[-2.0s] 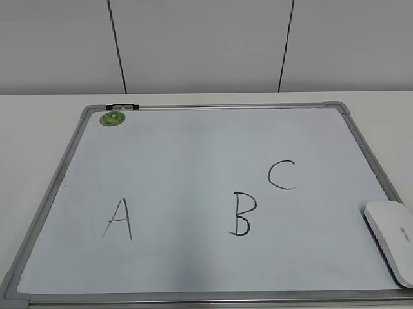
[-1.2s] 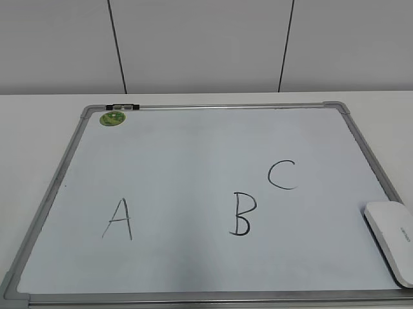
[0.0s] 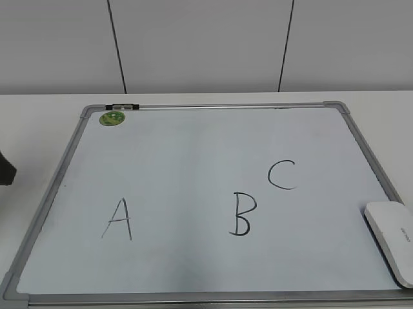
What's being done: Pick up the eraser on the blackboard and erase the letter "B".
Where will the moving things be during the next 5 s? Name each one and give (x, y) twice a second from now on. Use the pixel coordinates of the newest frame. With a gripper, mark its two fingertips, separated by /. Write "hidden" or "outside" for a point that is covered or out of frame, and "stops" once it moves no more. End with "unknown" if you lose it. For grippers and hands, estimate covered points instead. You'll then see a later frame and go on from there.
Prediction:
robot's left gripper: outside/(39, 153) (51, 141)/(78, 142) (67, 156)/(86, 156) (72, 166)/(87, 166) (76, 166)/(84, 166) (81, 167)/(83, 166) stops
robot's right gripper: outside outside outside outside outside outside outside outside outside outside (396, 243)/outside

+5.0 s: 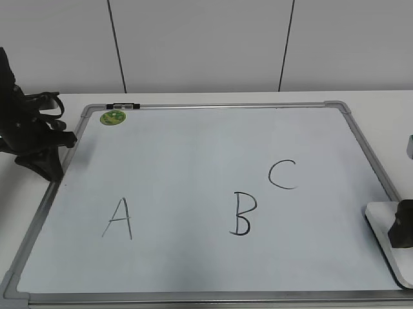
white eraser: (395, 243) (395, 243) (395, 243) (397, 234) (356, 196) (278, 196) (269, 197) (256, 203) (236, 214) (243, 208) (259, 199)
robot's right gripper: (397, 243)/outside (386, 243)/outside (385, 251)/outside (387, 242)/outside (346, 206)/(377, 199) (261, 206)/(287, 193) (251, 208)/(275, 195) (233, 222)/(255, 204) (211, 238)/(233, 218) (232, 221)/(255, 204) (249, 207)/(271, 192)

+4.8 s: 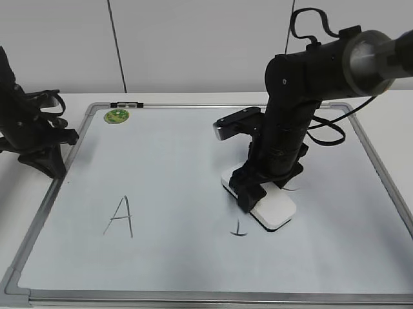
white eraser: (259, 198) (260, 200) (237, 219) (228, 216) (225, 219) (227, 207) (243, 195) (252, 174) (281, 151) (341, 137) (367, 144)
robot's right gripper: (248, 210)/(270, 195) (250, 207)/(272, 192) (226, 230)/(247, 210) (214, 230)/(236, 210) (212, 233)/(234, 212) (216, 221)/(236, 201) (235, 204)/(256, 187) (240, 193)/(260, 176) (257, 160)/(280, 144) (324, 141)/(353, 136) (352, 147)/(381, 146)

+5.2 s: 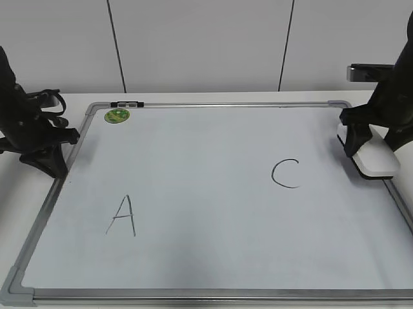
white eraser: (368, 150) (367, 159) (367, 162) (367, 166) stops
robot's left gripper: (88, 164)/(89, 163) (88, 164)/(89, 163) (88, 164)/(89, 163) (88, 164)/(89, 163) (78, 142)/(96, 140) (63, 81)/(87, 79) (20, 36)/(49, 33) outside outside outside outside
robot's right gripper: (351, 154)/(380, 152) (350, 163)/(378, 161) (352, 168)/(380, 167) (351, 169)/(384, 167) (362, 141)/(397, 139) (382, 116)/outside outside outside outside outside outside

